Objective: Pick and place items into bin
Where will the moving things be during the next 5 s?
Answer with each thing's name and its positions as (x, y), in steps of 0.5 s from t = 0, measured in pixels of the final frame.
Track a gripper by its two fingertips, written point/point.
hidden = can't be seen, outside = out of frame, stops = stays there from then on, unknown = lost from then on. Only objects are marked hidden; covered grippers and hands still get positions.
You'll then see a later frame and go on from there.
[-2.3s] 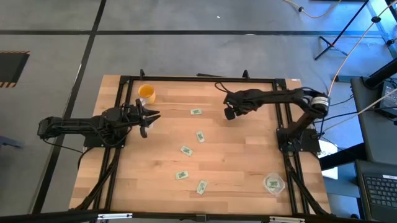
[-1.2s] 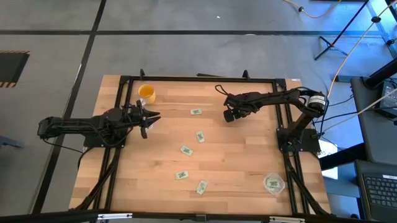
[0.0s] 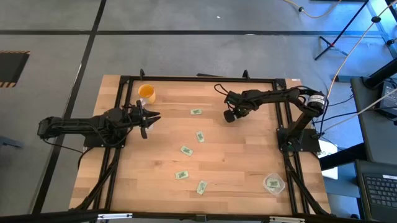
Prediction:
small green-white packet: hidden hidden hidden (238, 130) (259, 159) hidden hidden hidden hidden (272, 184) (272, 184)
robot's left gripper: (160, 114)/(161, 117) (160, 114)/(161, 117) (160, 114)/(161, 117) (160, 114)/(161, 117) (160, 114)/(161, 117) (160, 114)/(161, 117) (160, 114)/(161, 117) (160, 114)/(161, 117) (161, 118)/(161, 121) (168, 116)/(168, 121) (183, 115)/(184, 120)
robot's right gripper: (238, 116)/(239, 116) (238, 114)/(238, 114) (236, 113)/(236, 113) (243, 129)/(243, 129) (270, 161)/(270, 161) (280, 181)/(280, 181) (277, 181)/(277, 181) (276, 182)/(279, 180) (259, 163)/(262, 160) (256, 131)/(259, 128) (248, 123)/(250, 120)

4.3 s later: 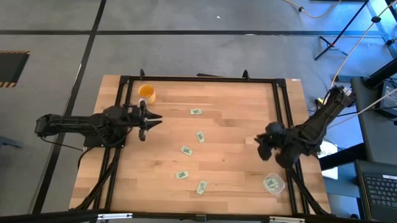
robot's left gripper: (163, 117)/(163, 121) (179, 116)/(179, 122) (189, 111)/(189, 116) (194, 111)/(194, 117) (194, 111)/(193, 116) (191, 111)/(191, 116) (191, 113)/(191, 116) (191, 115)/(191, 116) (191, 116)/(191, 116) (185, 114)/(185, 114) (161, 120)/(161, 120)
robot's right gripper: (255, 140)/(257, 137) (252, 126)/(255, 123) (246, 120)/(248, 117) (247, 116)/(249, 113) stops

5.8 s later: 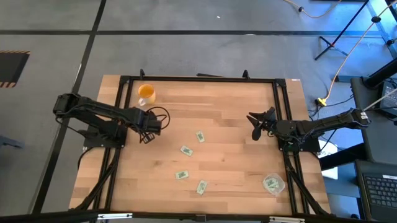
robot's left gripper: (142, 126)/(143, 126) (144, 122)/(145, 124) (169, 131)/(169, 135) (181, 145)/(180, 150) (182, 147)/(180, 151) (183, 148)/(181, 152) (182, 150)/(182, 151) (182, 150)/(182, 150) (176, 140)/(176, 140) (145, 123)/(145, 123) (140, 123)/(140, 123)

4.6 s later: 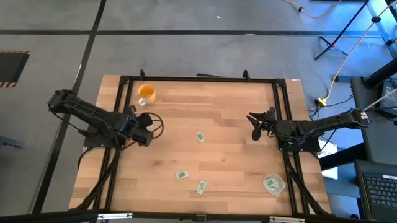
robot's left gripper: (144, 123)/(144, 123) (141, 122)/(141, 122) (143, 123)/(143, 123) (145, 124)/(145, 124) (144, 124)/(145, 125) (156, 120)/(157, 123) (178, 152)/(177, 156) (179, 170)/(178, 175) stops

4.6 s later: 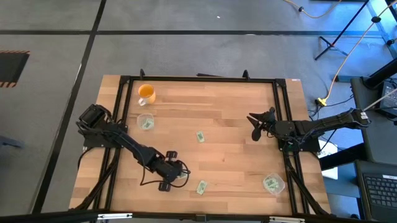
small green-white packet: (182, 175) (182, 174) (182, 173) (182, 173) (177, 168) (158, 140) hidden hidden hidden hidden (146, 125)
robot's left gripper: (178, 173)/(177, 177) (179, 173)/(178, 177) (177, 170)/(177, 174) (177, 170)/(176, 172) (174, 168)/(174, 169) (156, 136)/(156, 136) (147, 123)/(147, 123) (143, 124)/(144, 124) (144, 123)/(145, 124) (148, 120)/(150, 122) (182, 121)/(183, 125)

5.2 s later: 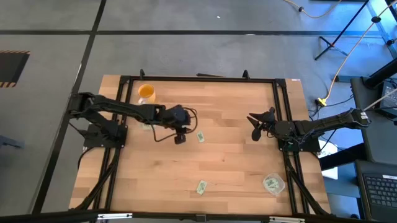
small green-white packet: (200, 136) (200, 136) (200, 136) (200, 136) (199, 136) (193, 132) (187, 129) hidden hidden hidden hidden
robot's left gripper: (190, 125)/(191, 129) (198, 129)/(198, 134) (199, 132)/(199, 136) (198, 132)/(198, 136) (197, 134)/(197, 135) (195, 136)/(195, 136) (182, 128)/(182, 128) (154, 119)/(154, 119) (146, 120)/(146, 120) stops

